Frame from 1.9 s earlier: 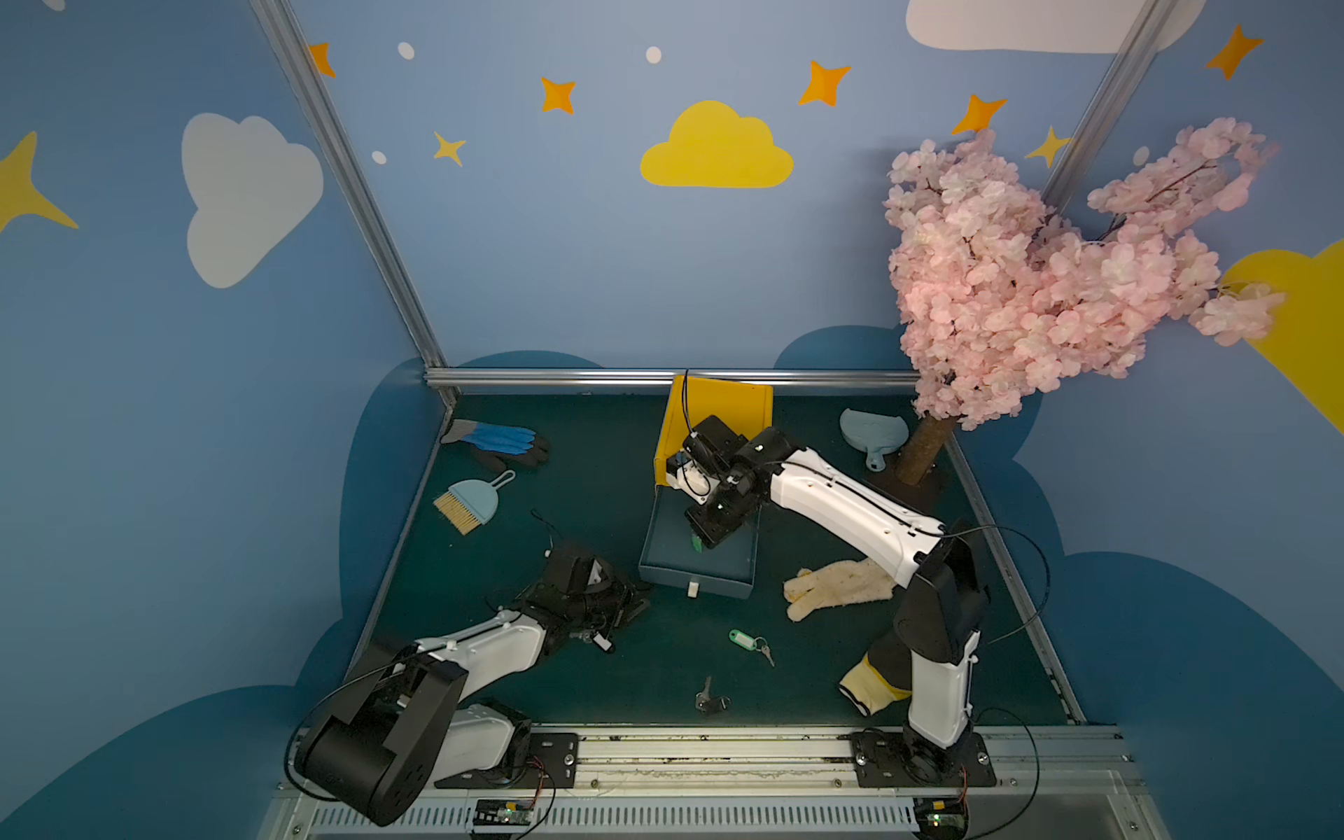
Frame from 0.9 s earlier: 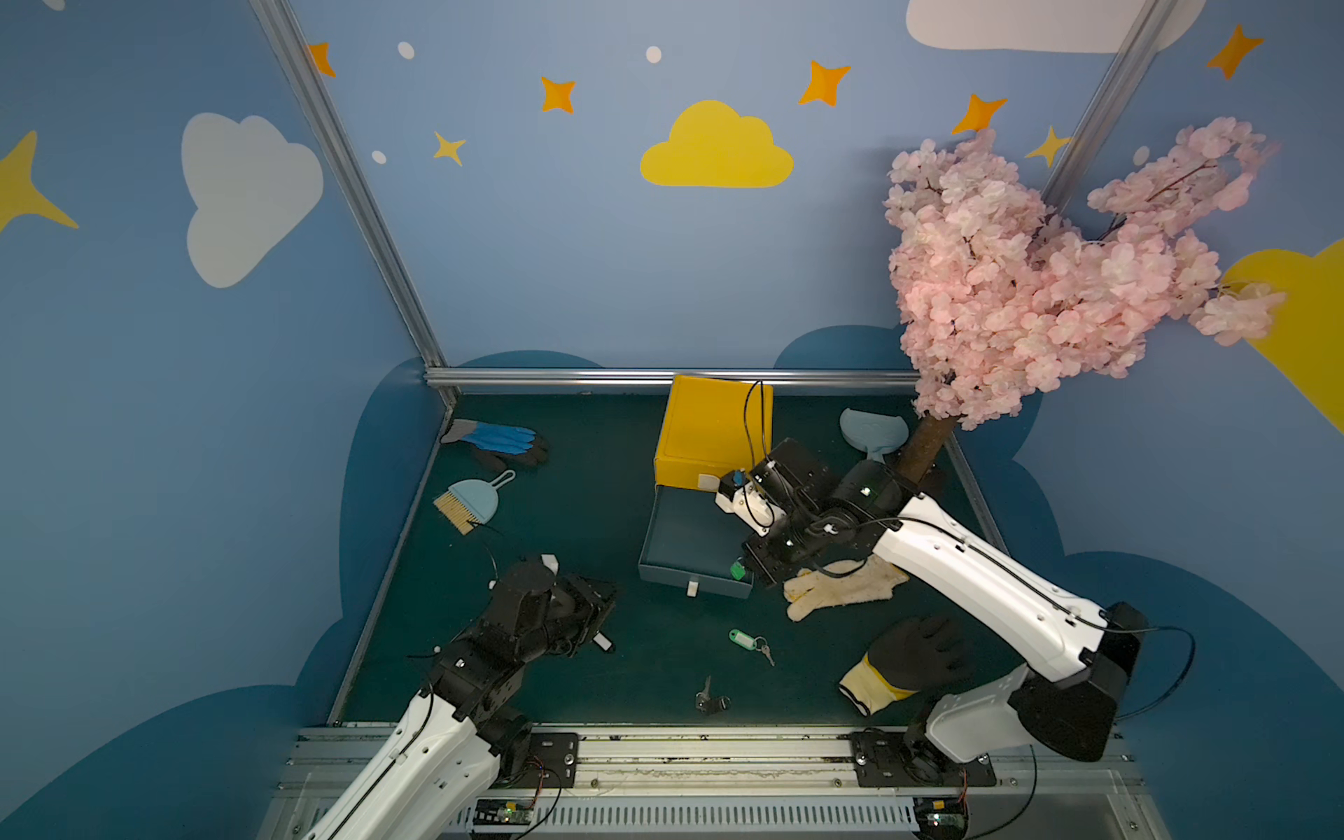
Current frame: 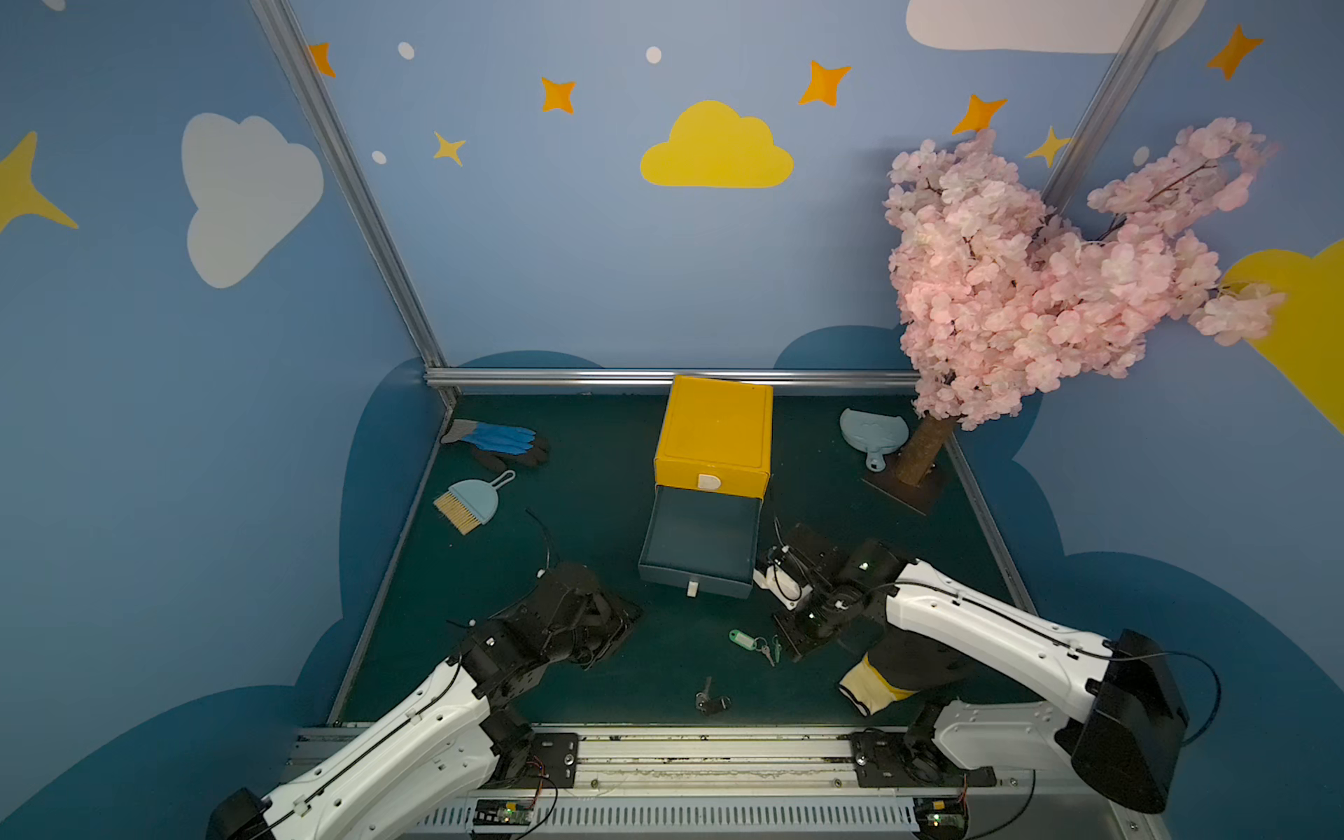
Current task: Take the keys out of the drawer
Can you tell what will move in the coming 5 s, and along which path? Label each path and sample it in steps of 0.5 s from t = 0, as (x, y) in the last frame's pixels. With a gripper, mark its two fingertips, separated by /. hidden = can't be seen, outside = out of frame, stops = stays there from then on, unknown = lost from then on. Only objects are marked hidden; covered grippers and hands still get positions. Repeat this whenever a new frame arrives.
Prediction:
blue drawer: (701, 540) (701, 540) (701, 540) (703, 523) (712, 477) stops
robot's left gripper: (633, 624)/(643, 612) (642, 614)/(652, 604) (657, 600)/(665, 590) (688, 581)/(695, 570) (714, 527)/(719, 515) (711, 514)/(716, 502) (692, 536)/(698, 520) (700, 535)/(705, 520) stops
robot's right gripper: (782, 644)/(782, 643) (765, 629)/(774, 623) (748, 472)/(760, 470) (725, 433)/(734, 434) (732, 441)/(740, 442) stops

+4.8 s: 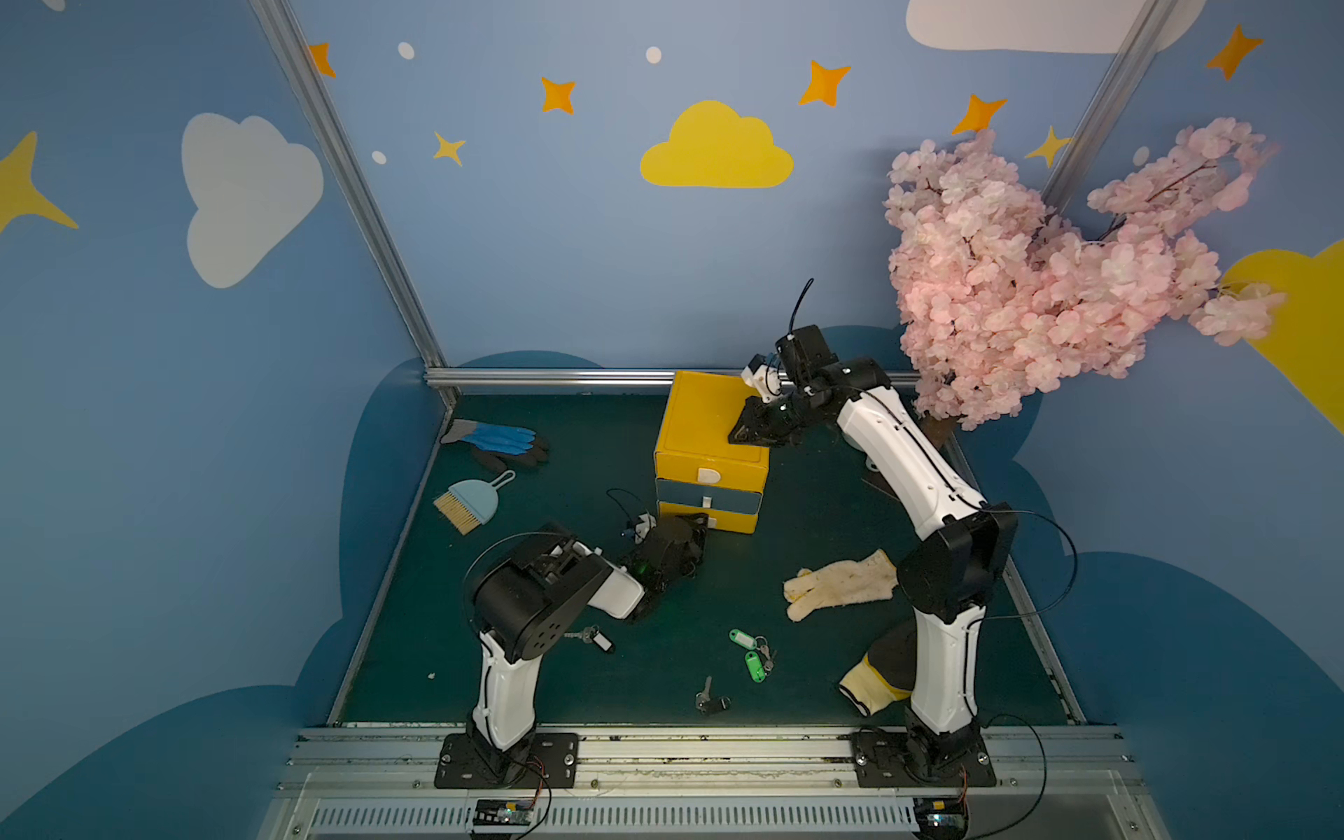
robot's left gripper: (702, 531)/(706, 515) (694, 531)/(699, 513) (677, 544)/(683, 526) (668, 558)/(675, 539) (664, 563)/(672, 544) (692, 544)/(698, 526) (706, 525)/(711, 507) (707, 525)/(711, 508) (715, 525)/(720, 508) (683, 527)/(688, 509) (696, 525)/(702, 508)

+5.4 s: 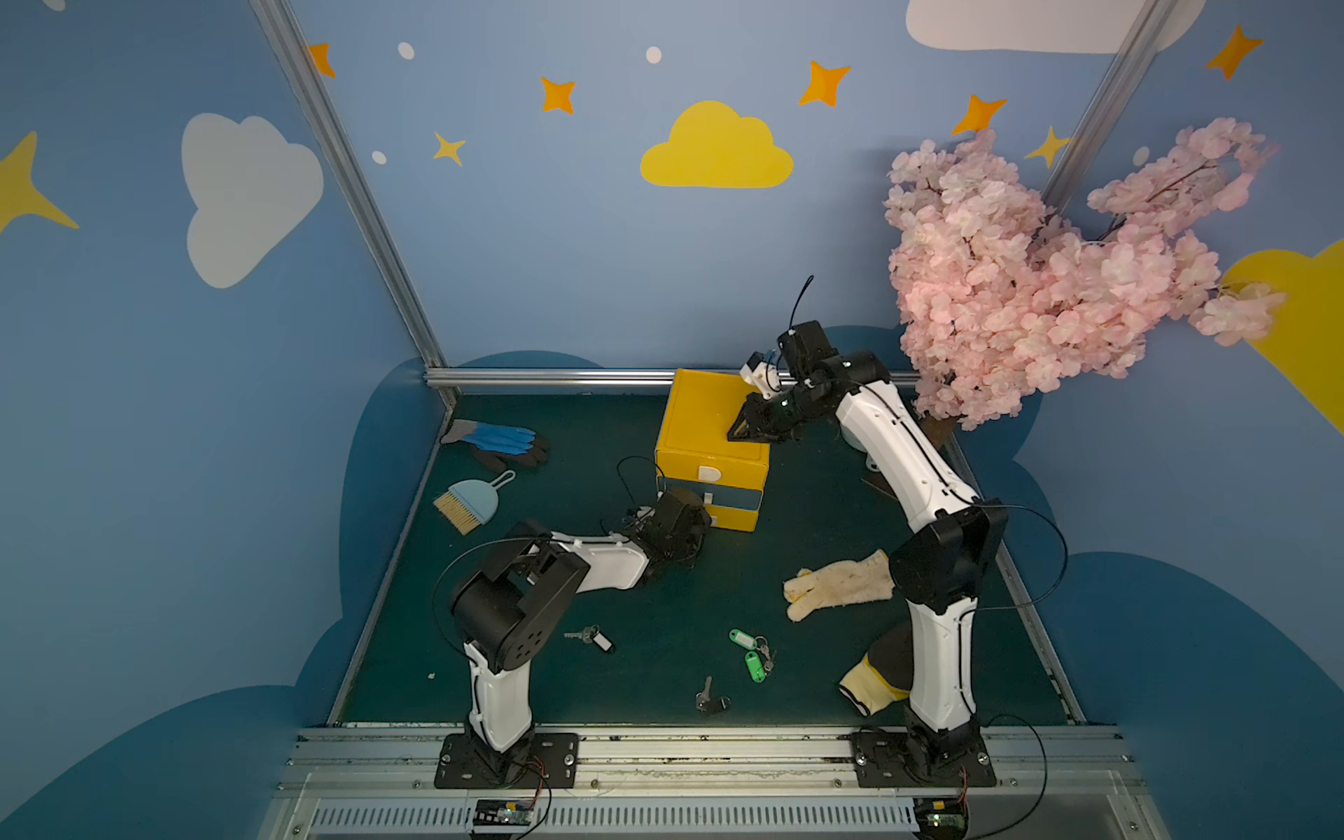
yellow drawer: (712, 487) (712, 487) (712, 487) (712, 487) (710, 495) (707, 522) (706, 529) (705, 533) (703, 544) (701, 554) (699, 559)
robot's left gripper: (699, 531)/(704, 513) (686, 546)/(692, 528) (700, 529)/(705, 511) (705, 532)/(711, 514) (697, 540)/(703, 521) (684, 582)/(691, 562) (682, 564)/(687, 542) (685, 566)/(691, 545) (661, 592)/(667, 570) (662, 602)/(670, 580) (658, 610)/(665, 587)
robot's right gripper: (728, 440)/(737, 442) (728, 440)/(737, 442) (728, 440)/(738, 442) (728, 440)/(738, 442) (729, 440)/(738, 442) (729, 440)/(738, 442) (729, 445)/(739, 448) (733, 449)/(743, 451) (736, 450)/(747, 453) (739, 456)/(751, 456) (727, 513)/(737, 505)

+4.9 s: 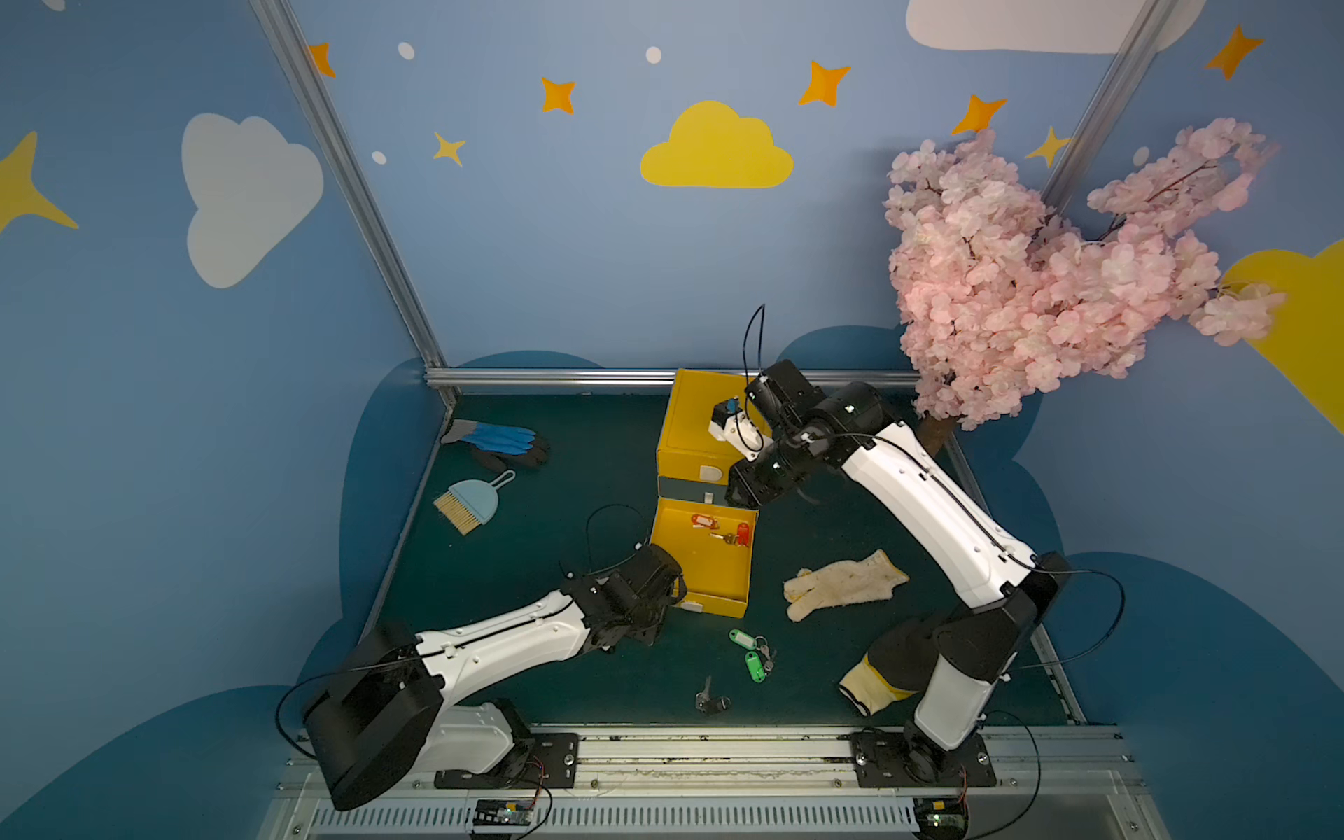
key with red tag: (735, 535) (735, 535) hidden hidden hidden hidden (727, 550) hidden hidden hidden (697, 552)
robot's left gripper: (659, 611)/(666, 588) (655, 583)/(660, 560) (599, 600)/(604, 576) (578, 615)/(584, 590) (573, 619)/(580, 593) (563, 626)/(569, 600) (561, 632)/(566, 606) (561, 616)/(570, 592) (561, 613)/(572, 590) (570, 576)/(585, 556) (593, 556)/(615, 546)
robot's right gripper: (727, 501)/(738, 494) (733, 535)/(741, 527) (729, 545)/(736, 535) (734, 542)/(737, 534) (740, 536)/(742, 530) (729, 539)/(732, 533) (705, 554)/(709, 544) (710, 560)/(717, 548) (717, 560)/(719, 557) (720, 539)/(720, 539) (716, 558)/(724, 547)

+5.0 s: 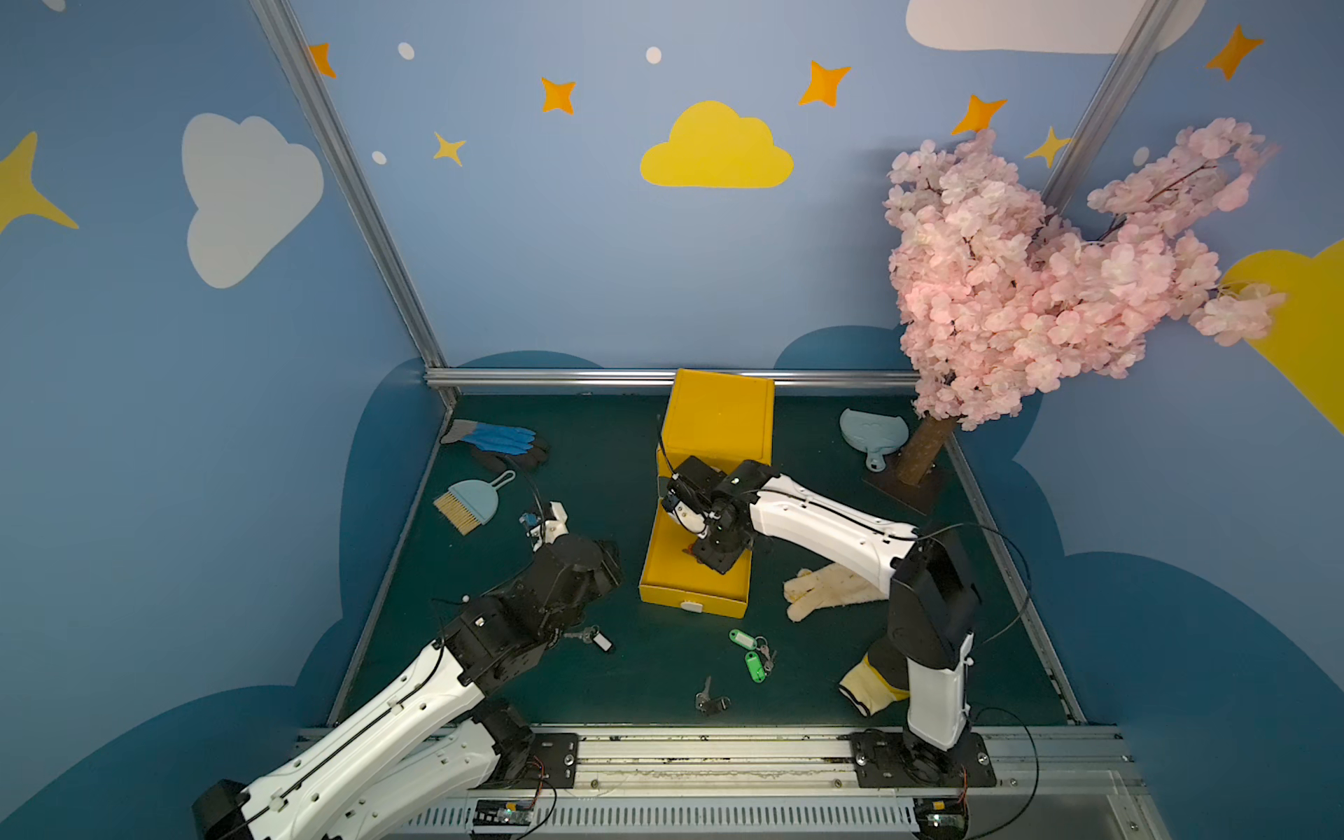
key with red tag: (697, 552) hidden hidden hidden (714, 542) (788, 569) stops
robot's left gripper: (593, 556)/(615, 546) (587, 570)/(611, 565) (589, 572)/(613, 567) (591, 570)/(614, 566) (616, 537)/(639, 538) (659, 500)/(680, 506) (679, 495)/(701, 499) (651, 509)/(673, 506) (607, 546)/(626, 533) (595, 549)/(614, 537) (587, 552)/(607, 541)
robot's right gripper: (716, 558)/(724, 547) (703, 557)/(712, 545) (702, 554)/(703, 552) (704, 556)/(704, 556) (708, 530)/(708, 530) (796, 550)/(797, 550) (799, 537)/(804, 536) (763, 539)/(764, 538) (715, 530)/(715, 530) stops

